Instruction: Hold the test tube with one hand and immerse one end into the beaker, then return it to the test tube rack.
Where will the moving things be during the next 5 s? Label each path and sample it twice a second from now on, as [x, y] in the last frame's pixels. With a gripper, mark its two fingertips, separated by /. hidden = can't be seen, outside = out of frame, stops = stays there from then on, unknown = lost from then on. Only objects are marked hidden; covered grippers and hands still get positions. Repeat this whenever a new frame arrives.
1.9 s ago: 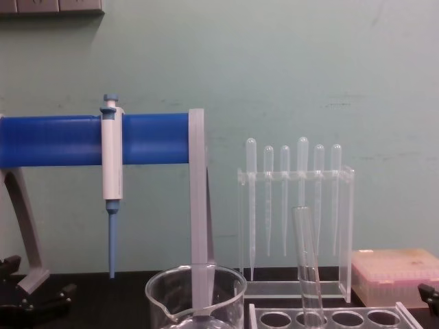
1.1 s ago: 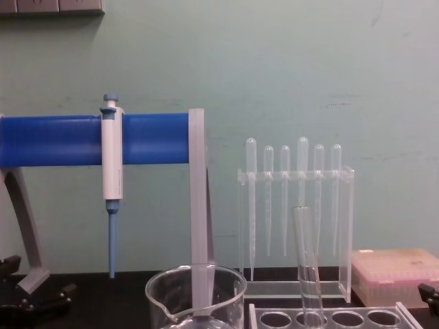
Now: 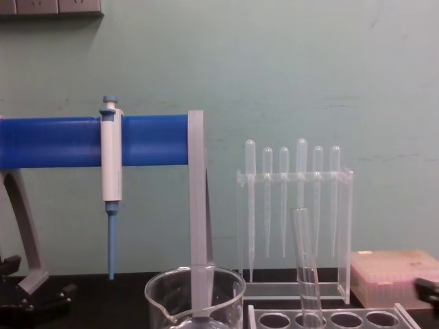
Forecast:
glass test tube: [311, 299] [311, 299] [311, 299] [311, 299] [313, 280] [319, 220] [320, 203] stops
robot's right gripper: [425, 291]/outside [314, 269]/[355, 246] [276, 268]/[314, 253] [279, 264]/[303, 253] [294, 244]/[303, 240] [304, 162]/[314, 158] [304, 152]/[314, 148] stops

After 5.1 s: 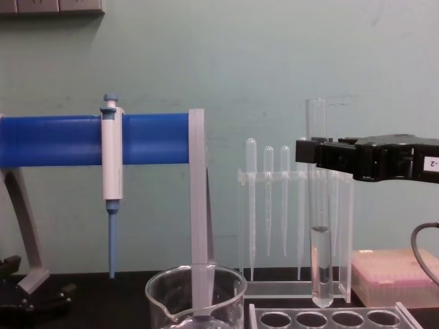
glass test tube: [320, 203] [320, 203] [320, 203] [320, 203] [311, 194] [270, 185] [201, 195] [191, 258] [197, 290] stops
robot's right gripper: [304, 153]/[314, 150] [304, 153]/[314, 150] [304, 153]/[314, 150] [304, 153]/[314, 150] [304, 153]/[314, 150] [245, 108]/[256, 106] [184, 146]/[195, 143] [174, 212]/[186, 206] [181, 247]/[192, 240] stops

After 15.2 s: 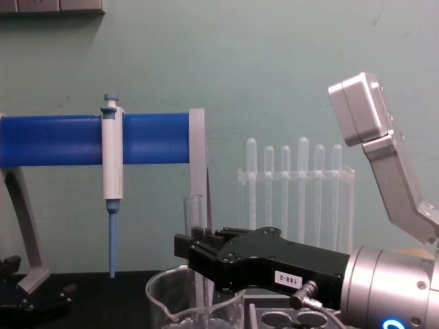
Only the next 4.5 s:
glass test tube: [198, 288] [204, 229] [210, 170] [248, 144] [308, 180] [320, 228] [321, 259] [318, 287] [308, 298] [305, 300]
robot's right gripper: [181, 245]/[193, 238] [182, 244]/[193, 237] [185, 141]/[198, 137] [232, 75]/[244, 73] [304, 133]/[315, 129] [305, 182]/[317, 177] [304, 209]/[315, 203] [302, 245]/[313, 238] [299, 267]/[324, 252] [407, 288]/outside

